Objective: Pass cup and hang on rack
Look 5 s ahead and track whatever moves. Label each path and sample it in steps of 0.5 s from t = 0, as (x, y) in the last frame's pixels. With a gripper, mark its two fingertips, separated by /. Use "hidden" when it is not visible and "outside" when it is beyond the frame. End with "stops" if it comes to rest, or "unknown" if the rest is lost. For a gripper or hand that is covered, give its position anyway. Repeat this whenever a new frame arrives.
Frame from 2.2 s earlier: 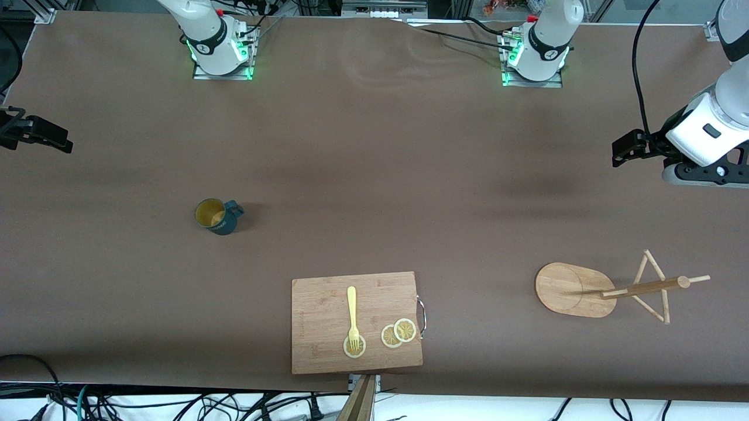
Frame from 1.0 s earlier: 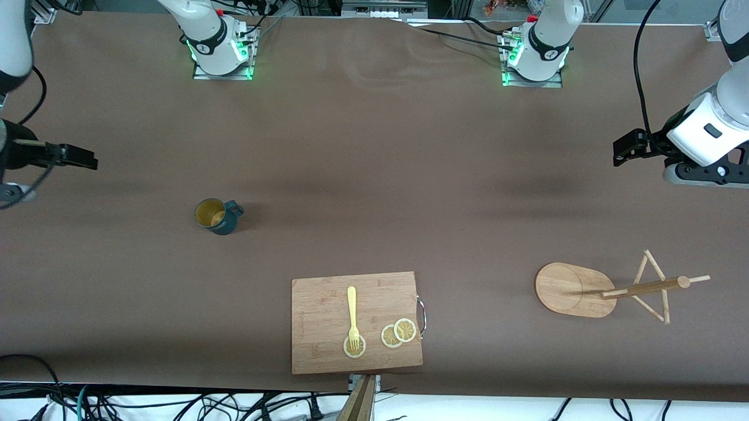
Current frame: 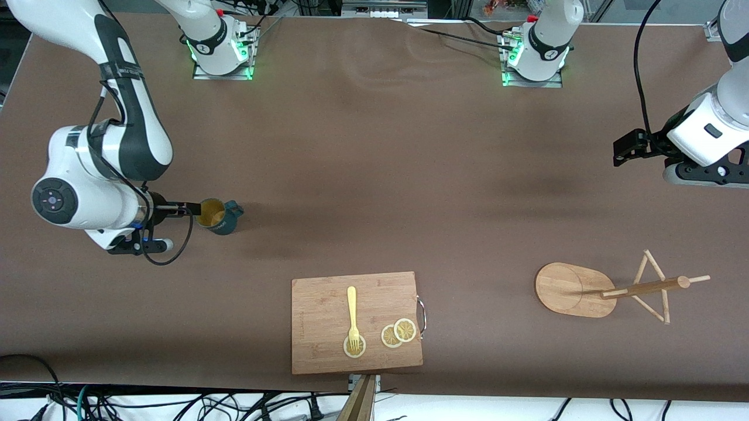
teal mug with yellow interior: (218, 216) (218, 216) (218, 217) (218, 218) (232, 218) (290, 218) (349, 217) (388, 209) (414, 196) (428, 190) (428, 191)
robot's right gripper: (161, 212)/(195, 211) (175, 208)/(207, 208) (178, 210)/(209, 209) (190, 212)/(203, 212) (192, 221)/(193, 221) (246, 227)/(248, 227) (326, 213)/(327, 213) (383, 194)/(384, 195) (405, 187)/(406, 187) (412, 178)/(417, 179) (402, 175)/(429, 185)

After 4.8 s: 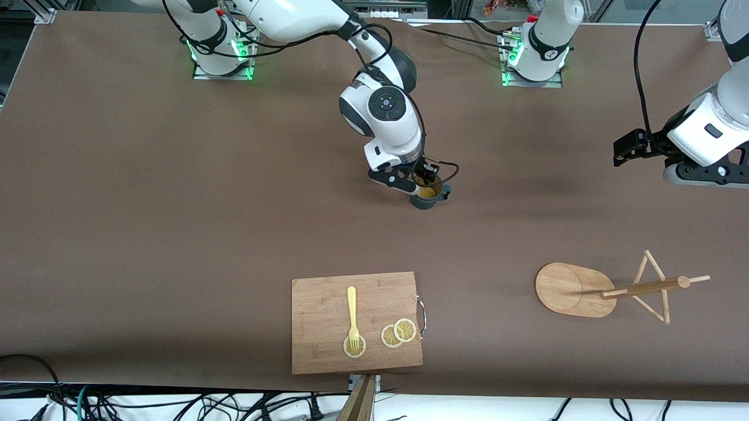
robot's left gripper: (616, 161)/(663, 165) (616, 161)/(663, 165) (616, 161)/(663, 165) (616, 161)/(663, 165) (615, 160)/(662, 164) (594, 162)/(637, 164) (530, 174)/(570, 182) (473, 193)/(510, 195) (443, 191)/(477, 196) (431, 185)/(463, 187) (452, 192)/(484, 201)
robot's right gripper: (409, 176)/(426, 182) (384, 181)/(416, 191) (313, 199)/(350, 201) (249, 219)/(288, 214) (182, 221)/(224, 214) (114, 211)/(159, 208) (26, 175)/(75, 180) outside/(48, 155) outside/(52, 146) stops

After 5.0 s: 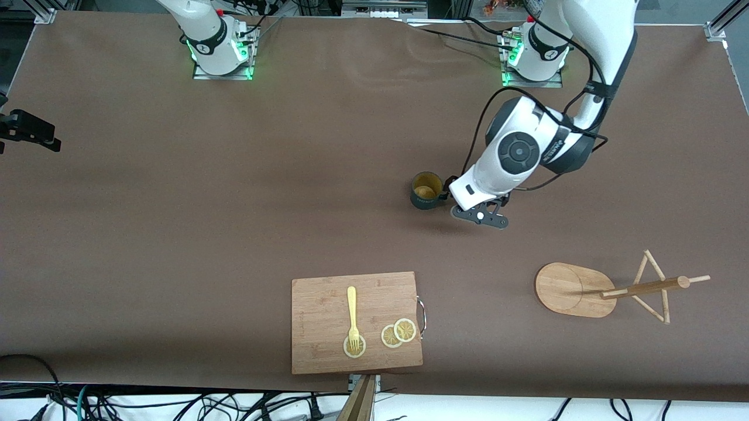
teal mug with yellow interior: (428, 191) (428, 191) (428, 191) (428, 191) (431, 193) (440, 199) (471, 205) (522, 206) (562, 204) (588, 208) (609, 218)
robot's left gripper: (452, 192)/(484, 200) (444, 180)/(466, 202) (456, 178)/(467, 207) (447, 172)/(450, 202) (444, 180)/(444, 196) (452, 190)/(452, 196) (481, 190)/(482, 196) (535, 187)/(535, 193) (573, 174)/(572, 178) (607, 188)/(604, 191) (623, 192)/(619, 194)

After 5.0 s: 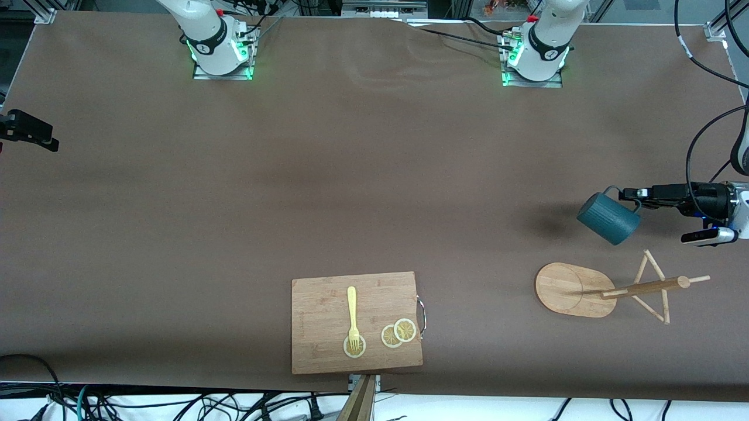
teal mug with yellow interior: (609, 218) (621, 223) (627, 239) (635, 246) (640, 249) (640, 257) stops
robot's left gripper: (623, 192)/(619, 194) (637, 197)/(632, 199) (643, 214)/(637, 215) (651, 221)/(645, 222) (657, 223)/(651, 224) (663, 224)/(649, 226) (675, 214)/(648, 219) (661, 193)/(658, 198) (594, 172)/(629, 183) (595, 179)/(640, 190) (598, 190)/(643, 197)

